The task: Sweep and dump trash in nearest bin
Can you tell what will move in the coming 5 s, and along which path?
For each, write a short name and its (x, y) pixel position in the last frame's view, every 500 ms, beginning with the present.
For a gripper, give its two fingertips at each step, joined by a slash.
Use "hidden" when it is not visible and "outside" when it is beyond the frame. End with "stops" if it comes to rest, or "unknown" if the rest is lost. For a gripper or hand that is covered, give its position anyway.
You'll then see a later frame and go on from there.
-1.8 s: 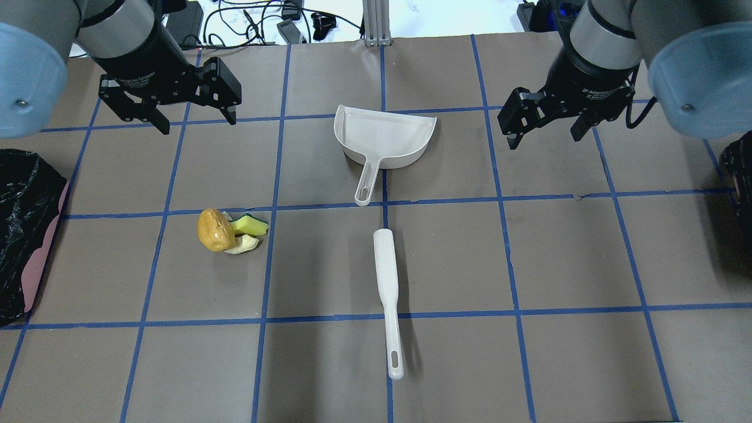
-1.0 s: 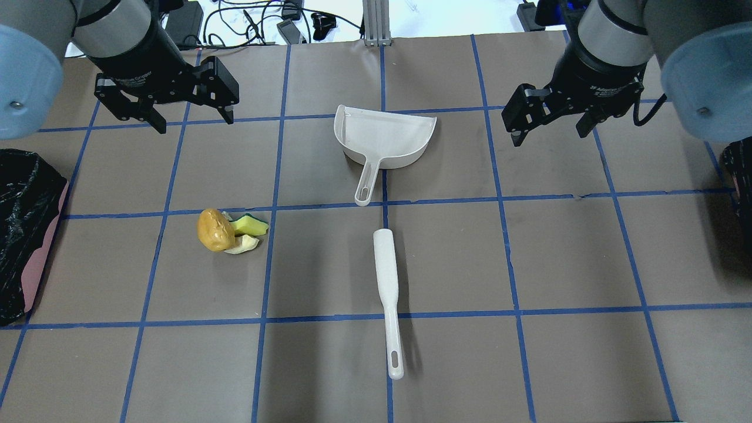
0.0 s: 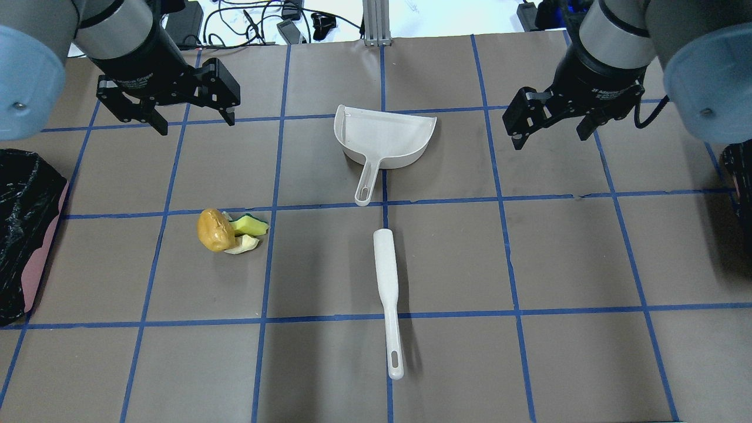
robot's left gripper: (169, 131)/(230, 121) (181, 135)/(239, 125) (208, 136)/(258, 128) (240, 114)/(284, 106) (293, 113)/(335, 106) (333, 146)/(374, 142) (345, 167)/(387, 165) (345, 186)/(386, 185) (352, 197)/(379, 197) (359, 197)/(373, 197) (362, 193)/(366, 193)
robot's right gripper: (517, 143)/(578, 135) (517, 143)/(578, 136) (510, 163)/(569, 156) (478, 210)/(537, 205) (427, 244)/(484, 239) (398, 286)/(449, 284) (374, 299)/(423, 298) (369, 313)/(418, 312) (378, 326)/(426, 324) (373, 336)/(422, 334) (371, 343)/(417, 340)

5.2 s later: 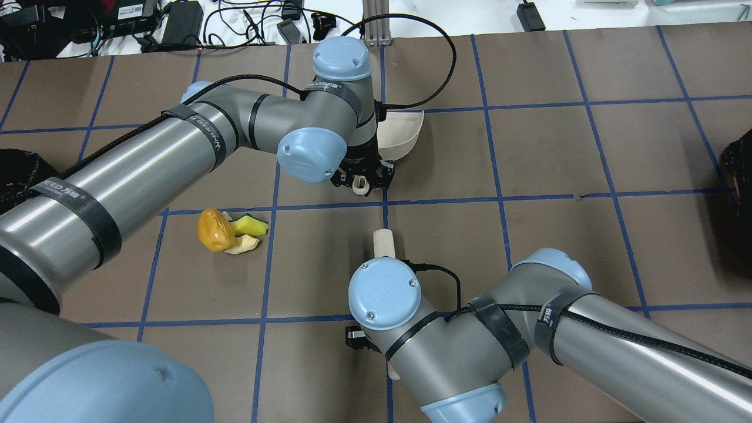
white dustpan: (374, 140) (374, 143) (374, 143) (374, 143) (371, 132) (351, 120) (276, 116) (172, 156) (136, 187) (109, 215) (118, 231)
white brush: (389, 298) (389, 298) (388, 295) (387, 290) (381, 278) (380, 273) (375, 262) (350, 241) (321, 223) (291, 205) (270, 224)
robot's left gripper: (361, 194)/(366, 194) (347, 195)/(380, 196) (351, 194)/(375, 195) (355, 193)/(371, 194) (346, 181)/(362, 182) (295, 163)/(309, 168) (193, 157)/(203, 166) (60, 182)/(62, 194) outside (13, 223)/(11, 237) (30, 223)/(24, 237)
robot's right gripper: (373, 343)/(414, 341) (384, 342)/(401, 342) (384, 340)/(398, 341) (381, 333)/(395, 333) (373, 320)/(388, 321) (369, 317)/(384, 319) (361, 306)/(376, 309) (343, 283)/(358, 284) (315, 258)/(330, 258) (286, 245)/(300, 244) (263, 262)/(277, 262)

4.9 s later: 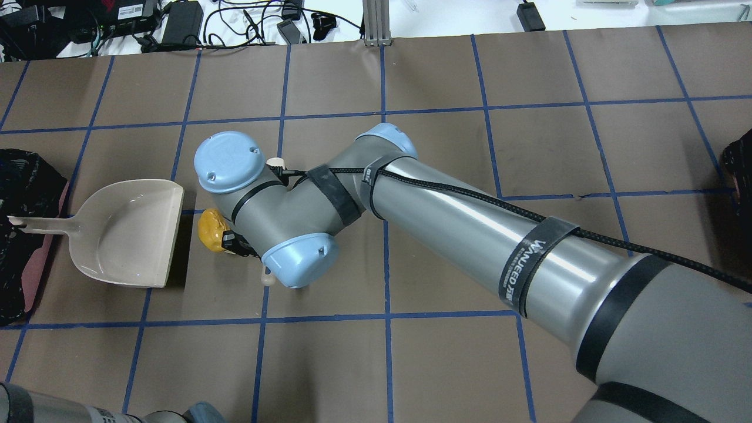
white dustpan: (117, 231) (125, 229) (141, 219) (145, 216) (141, 216) (141, 216) (141, 216) (141, 216) (141, 215) (139, 213) (107, 207)
white brush: (271, 220) (257, 246) (228, 262) (201, 268) (189, 270) (177, 267) (166, 265) (164, 259) (191, 243) (250, 219) (305, 232)
orange-brown potato: (215, 230) (213, 231) hidden (174, 239) (163, 239) hidden hidden hidden hidden (129, 240) (98, 237)
yellow-green sponge: hidden hidden hidden (198, 227) (185, 228) (174, 223) (166, 222) (161, 221) hidden (170, 216) (139, 209)
pale yellow food scrap: hidden hidden hidden hidden hidden hidden hidden hidden hidden (161, 223) (130, 217)
robot's left gripper: (29, 224)/(23, 238) (37, 221)/(32, 235) (58, 211)/(53, 225) (60, 204)/(55, 217) (57, 203)/(52, 216) (58, 203)/(52, 216) (58, 203)/(52, 216) (58, 203)/(52, 216) (58, 204)/(52, 217) (58, 202)/(52, 215) (37, 201)/(32, 215)
robot's right gripper: (266, 257)/(280, 257) (253, 285)/(266, 285) (220, 301)/(233, 302) (187, 309)/(201, 311) (180, 311)/(194, 313) (163, 309)/(177, 310) (148, 308)/(162, 310) (142, 303)/(157, 306) (164, 288)/(179, 290) (231, 251)/(247, 253) (319, 270)/(334, 271)

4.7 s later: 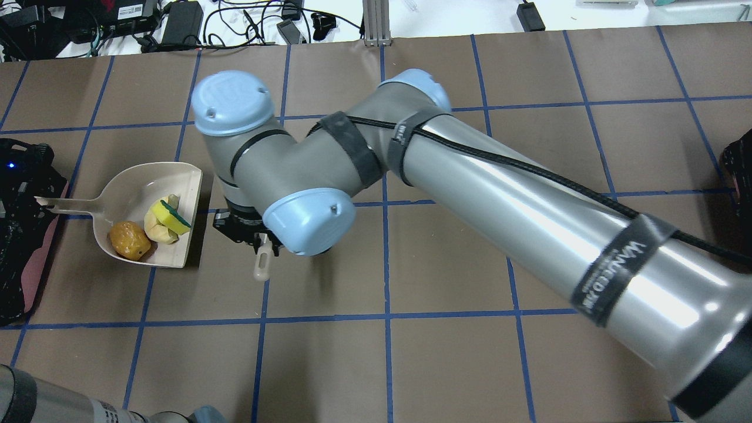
white dustpan: (139, 213) (93, 205) (47, 199) (2, 208) hidden hidden hidden hidden hidden hidden hidden
white brush: (268, 211) (321, 241) (370, 270) (381, 297) (385, 311) stops
orange-brown potato: (129, 240) (84, 235) (39, 233) (0, 250) hidden hidden hidden hidden hidden hidden (0, 237)
yellow-green sponge: (170, 216) (125, 206) (76, 198) (16, 210) hidden hidden hidden hidden hidden hidden (7, 203)
pale yellow food scrap: (161, 223) (117, 214) (69, 207) (9, 219) hidden hidden hidden hidden hidden hidden hidden
robot's left gripper: (56, 204)/(51, 217) (23, 200)/(17, 215) outside outside outside outside outside outside outside outside outside
robot's right gripper: (261, 250)/(276, 251) (337, 288)/(352, 288) (360, 311)/(375, 312) (376, 338)/(390, 338) (381, 354)/(395, 354) (376, 353)/(390, 353) (377, 354)/(391, 354) (376, 356)/(390, 356) (372, 353)/(391, 353) (360, 346)/(398, 348) (340, 312)/(392, 315)

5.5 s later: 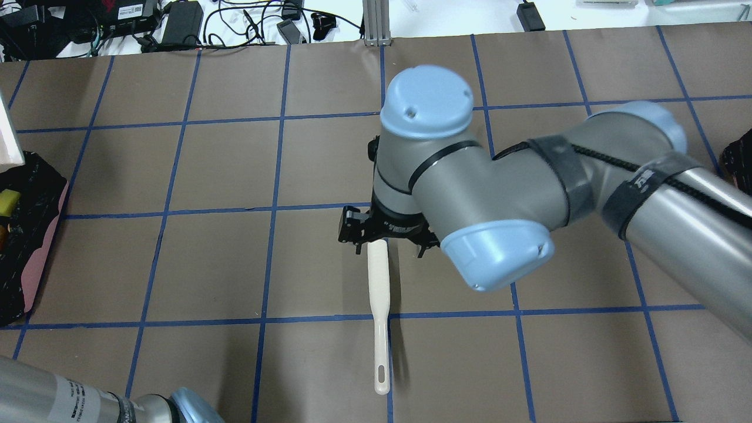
white dustpan: (2, 132) (43, 92) (130, 88) (236, 98) (329, 105) (367, 124) (372, 132) (373, 135) (379, 139) stops
robot's left gripper: outside outside (35, 134)/(49, 141) (180, 146)/(195, 148) (284, 154)/(300, 156) (335, 170)/(350, 172) (347, 178)/(362, 180) (353, 182)/(368, 183) (361, 187)/(376, 188) (365, 189)/(380, 190) (369, 192)/(384, 191)
robot's right gripper: (362, 247)/(418, 251) (440, 185)/(499, 183) (491, 163)/(552, 161) (503, 157)/(564, 155) (532, 160)/(594, 158) (549, 157)/(611, 158) (515, 162)/(577, 166) (507, 168)/(567, 172) stops

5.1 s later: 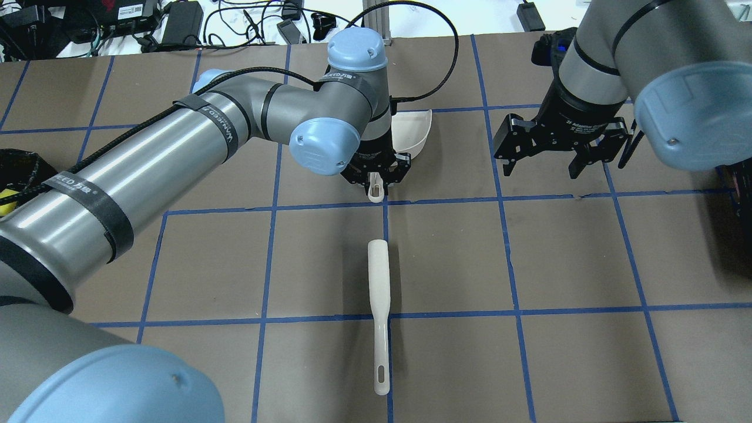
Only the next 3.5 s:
robot's left gripper: (369, 192)/(384, 192) (369, 192)/(386, 192) (351, 176)/(395, 175) (294, 154)/(345, 148) (247, 195)/(308, 186) (211, 198)/(274, 190) (177, 154)/(239, 147) (177, 149)/(238, 142)

